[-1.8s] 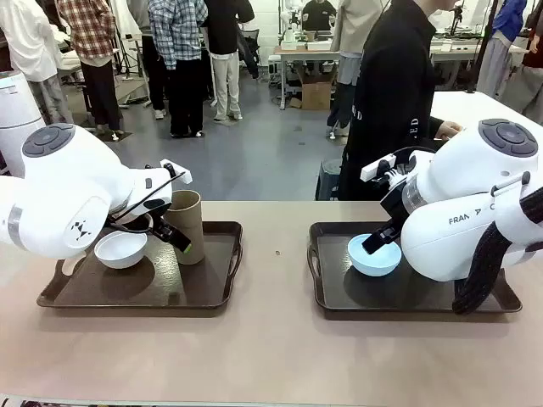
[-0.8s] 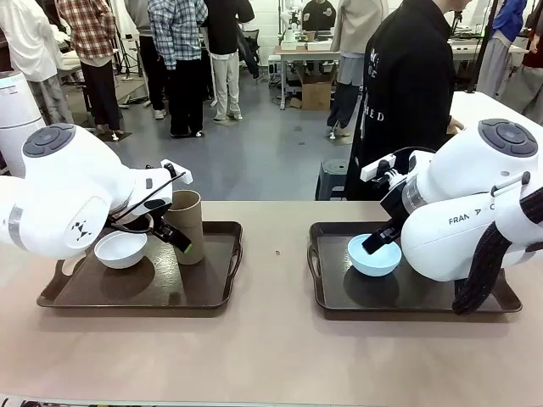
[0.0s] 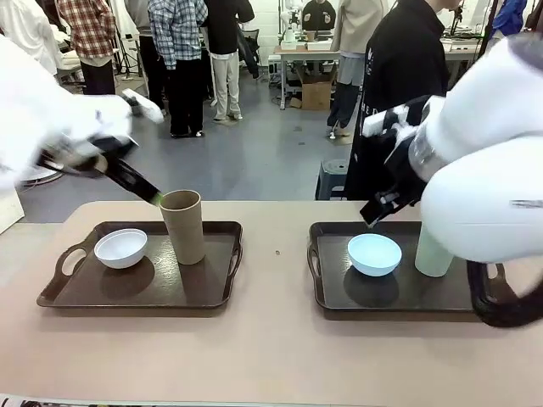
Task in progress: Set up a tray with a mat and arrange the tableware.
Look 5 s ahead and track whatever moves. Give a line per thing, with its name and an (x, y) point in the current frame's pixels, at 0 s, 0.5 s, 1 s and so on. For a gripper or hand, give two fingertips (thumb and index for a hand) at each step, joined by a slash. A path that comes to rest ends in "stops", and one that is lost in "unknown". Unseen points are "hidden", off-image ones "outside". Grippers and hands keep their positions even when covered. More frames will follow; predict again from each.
beige cloth mat: hidden hidden hidden (451, 111) (392, 120) (316, 123) (255, 125) (214, 135) (190, 147) (172, 158) (161, 163)
hand on the left: outside outside outside (442, 107)/(447, 116) (374, 111)/(379, 120) (306, 107)/(305, 115) (260, 107)/(253, 114) (224, 115)/(213, 121) (189, 129)/(179, 134) (156, 147)/(150, 150) (139, 153)/(133, 157)
hand on the right: outside outside outside (451, 101)/(459, 105) (403, 111)/(411, 117) (332, 118)/(336, 126) (269, 125)/(268, 133) (227, 137)/(225, 145) (207, 147)/(208, 155) (196, 153)/(201, 161) (189, 159)/(195, 166)
robot's left gripper: (154, 201)/(126, 179) (130, 195)/(101, 173) (130, 195)/(101, 173) (111, 198)/(82, 183) (82, 171)/(70, 186) (65, 133)/(61, 169) (52, 134)/(50, 176) stops
robot's right gripper: (410, 203)/(370, 222) (427, 202)/(381, 220) (490, 187)/(450, 172) (485, 180)/(457, 152) outside outside outside outside stops

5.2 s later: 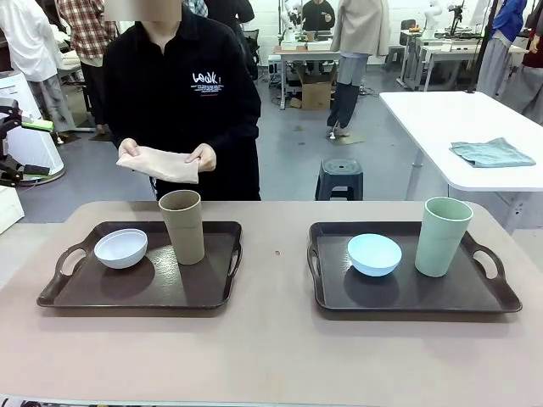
beige cloth mat: (159, 165) (155, 165) (165, 155) (165, 152) (166, 150) (175, 153) (179, 155) (182, 155) (185, 150) (187, 143) (187, 136)
hand on the left: (136, 153)/(130, 158) (133, 153)/(126, 158) (138, 151)/(134, 156) (150, 133)/(145, 136) (161, 118)/(156, 120) (173, 117)/(167, 122) (176, 118)/(170, 123) (177, 118)/(170, 124) (168, 116)/(162, 121) (152, 110)/(149, 116) (141, 103)/(140, 109)
hand on the right: (187, 160)/(193, 168) (183, 159)/(189, 167) (190, 141)/(197, 148) (183, 127)/(182, 135) (178, 115)/(171, 125) (179, 112)/(175, 126) (182, 118)/(177, 128) (186, 120)/(178, 129) (197, 117)/(193, 125) (216, 112)/(216, 119) (228, 107)/(231, 114)
robot's left gripper: (52, 130)/(50, 172) (51, 130)/(50, 172) (51, 130)/(50, 172) (35, 125)/(7, 139) (33, 129)/(6, 144) (82, 154)/(45, 158) (96, 171)/(55, 171) (102, 188)/(63, 190) (95, 197)/(62, 208) (97, 197)/(64, 207) (100, 217)/(67, 219)
robot's right gripper: outside outside outside (498, 33)/outside (506, 38)/outside (395, 122)/(373, 119) (333, 171)/(320, 180) (298, 174)/(294, 196) (227, 180)/(224, 198) (237, 179)/(235, 198) (232, 200)/(229, 217)

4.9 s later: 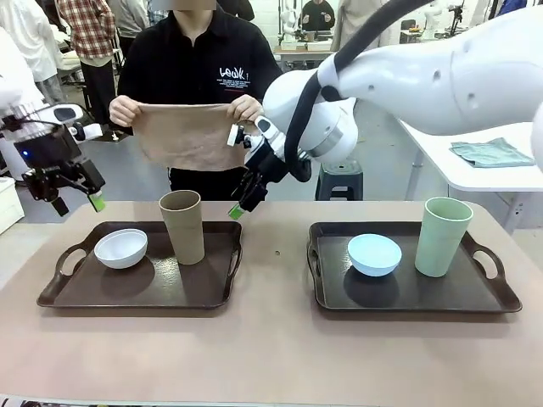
white bowl: (120, 248) (120, 248) (120, 248) (120, 248) (120, 248) (120, 248) (120, 248) (123, 248) (124, 243) (109, 199) (92, 165)
brown cup: (182, 226) (182, 226) (182, 226) (182, 226) (182, 226) (177, 225) (173, 223) (175, 219) (176, 207) (165, 173) (160, 151)
beige cloth mat: (188, 137) (181, 132) (173, 128) (167, 130) (161, 142) (162, 144) (169, 149) (178, 155) (181, 156) (179, 158) (173, 147)
hand on the left: (140, 106)/(139, 112) (144, 90)/(146, 96) (148, 74)/(152, 80) (148, 70)/(154, 73) (140, 82)/(148, 79) (143, 87)/(152, 84) (157, 91)/(161, 94) (172, 98)/(169, 106) (174, 105)/(171, 112) (163, 99)/(166, 109) (121, 82)/(136, 99)
hand on the right: (230, 109)/(235, 114) (222, 102)/(214, 110) (215, 95)/(193, 106) (207, 93)/(183, 104) (198, 100)/(190, 105) (190, 101)/(183, 105) (184, 100)/(178, 103) (182, 101)/(175, 105) (179, 103)/(172, 109) (181, 106)/(175, 112) outside
robot's left gripper: (99, 211)/(66, 215) (101, 231)/(68, 229) (102, 229)/(69, 227) (107, 231)/(74, 227) (113, 243)/(81, 237) (112, 249)/(86, 245) (113, 252)/(97, 251) (108, 247)/(103, 247) (105, 243)/(104, 243) (91, 198)/(90, 198) (58, 152)/(57, 151)
robot's right gripper: (234, 199)/(231, 216) (210, 200)/(209, 218) (215, 197)/(214, 215) (199, 214)/(201, 230) (191, 217)/(193, 233) (174, 226)/(176, 240) (169, 229)/(170, 235) (169, 227)/(169, 229) (173, 209)/(177, 226) (159, 170)/(164, 191) (162, 141)/(165, 167)

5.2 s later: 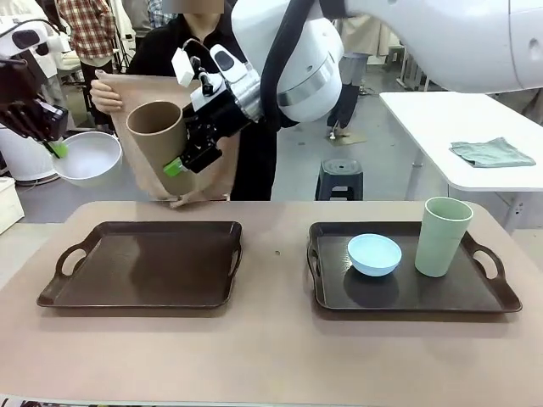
white bowl: (87, 159) (88, 159) (89, 160) (90, 161) (90, 161) (90, 161) (91, 163) (93, 185) (94, 186) (115, 217) (116, 223)
brown cup: (161, 147) (161, 148) (160, 148) (160, 149) (160, 149) (160, 149) (160, 150) (172, 170) (171, 172) (182, 201) (179, 214)
beige cloth mat: (170, 138) (160, 177) (150, 216) (140, 254) (139, 281) (138, 281) (138, 274) stops
hand on the left: (98, 73)/(118, 95) (70, 136)/(80, 153) (41, 198)/(42, 211) (12, 261)/(4, 270) (33, 259)/(19, 282) (98, 215)/(89, 231) (107, 213)/(98, 217) (124, 203)/(112, 211) outside outside outside
hand on the right: outside outside outside (211, 251)/(212, 257) (212, 251)/(216, 265) (247, 223)/(250, 236) (244, 214)/(248, 220) (257, 199)/(260, 203) (273, 199)/(281, 203) (282, 197)/(287, 203) outside
robot's left gripper: (61, 154)/(59, 154) (66, 157)/(64, 157) (66, 157)/(64, 157) (66, 157)/(64, 157) (66, 157)/(64, 157) (66, 157)/(64, 157) (66, 157)/(64, 157) (70, 180)/(69, 180) (72, 181)/(70, 181) (93, 212)/(92, 212) (95, 214)/(93, 214)
robot's right gripper: (161, 146)/(165, 172) (160, 149)/(164, 175) (159, 149)/(164, 174) (160, 149)/(164, 174) (160, 149)/(164, 174) (160, 149)/(164, 174) (160, 149)/(164, 174) (170, 169)/(175, 193) (169, 170)/(175, 195) (176, 198)/(183, 221) (176, 206)/(183, 228)

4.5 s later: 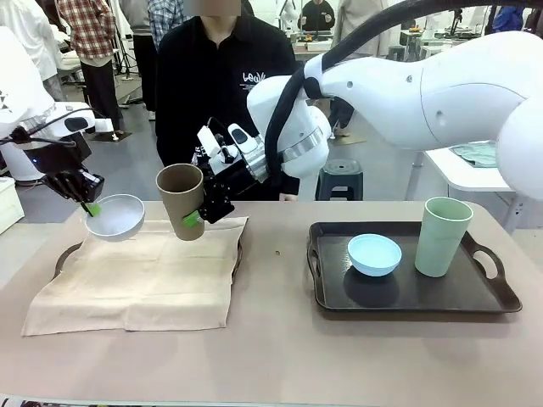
white bowl: (115, 217) (116, 223) (118, 234) (121, 244) (127, 244) (132, 246) (134, 249) stops
brown cup: (182, 201) (179, 214) (181, 223) (185, 227) (186, 230) (187, 231) stops
hand on the left: outside outside outside outside outside outside outside outside outside (379, 176)/(383, 183) (452, 143)/(452, 152)
hand on the right: (282, 197)/(287, 203) outside outside outside outside (322, 198)/(329, 202) outside (322, 177)/(326, 183) outside outside (414, 136)/(422, 132)
robot's left gripper: (93, 212)/(92, 212) (95, 214)/(93, 214) (97, 233)/(96, 233) (102, 239)/(101, 239) (106, 238)/(105, 238) (116, 246)/(114, 246) (125, 245)/(102, 243) (120, 245)/(99, 244) (102, 233)/(80, 231) (80, 203)/(58, 196) (83, 194)/(60, 186)
robot's right gripper: (176, 198)/(183, 221) (176, 206)/(183, 228) (172, 225)/(179, 244) (180, 226)/(187, 244) (179, 228)/(186, 246) (180, 229)/(187, 247) (186, 233)/(196, 255) (200, 229)/(208, 252) (231, 224)/(235, 245) (304, 201)/(293, 216) (320, 175)/(300, 188)

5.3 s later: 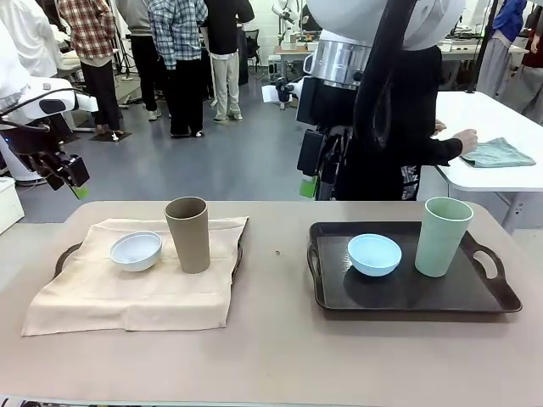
teal cloth mat: (492, 153) (492, 153) (495, 153) (497, 152) (483, 116) (471, 111) (467, 120) (452, 132) (422, 141) (391, 150) (383, 159)
hand on the left: (474, 133)/(477, 142) (501, 141)/(502, 150) (508, 150)/(513, 159) (494, 146)/(497, 158) (496, 115)/(499, 125) (491, 118)/(492, 126) (478, 111)/(479, 117) (457, 105)/(458, 111) (424, 112)/(425, 118) (391, 119)/(391, 125) (381, 125)/(381, 131)
hand on the right: (438, 131)/(446, 126) (455, 132)/(464, 131) (463, 131)/(474, 131) (473, 136)/(487, 136) (477, 105)/(492, 102) (468, 94)/(482, 91) (463, 98)/(476, 95) (447, 105)/(456, 105) (420, 111)/(428, 114) (393, 117)/(401, 123) (385, 125)/(395, 131)
robot's left gripper: (82, 196)/(59, 188) (82, 196)/(60, 188) (87, 201)/(64, 198) (89, 200)/(64, 200) (93, 183)/(73, 191) (95, 167)/(79, 181) (47, 133)/(44, 163) (34, 163)/(29, 194) stops
robot's right gripper: (327, 183)/(307, 195) (327, 183)/(306, 195) (389, 177)/(355, 192) (437, 175)/(394, 192) (502, 188)/(461, 178) (517, 183)/(482, 163) outside outside outside stops

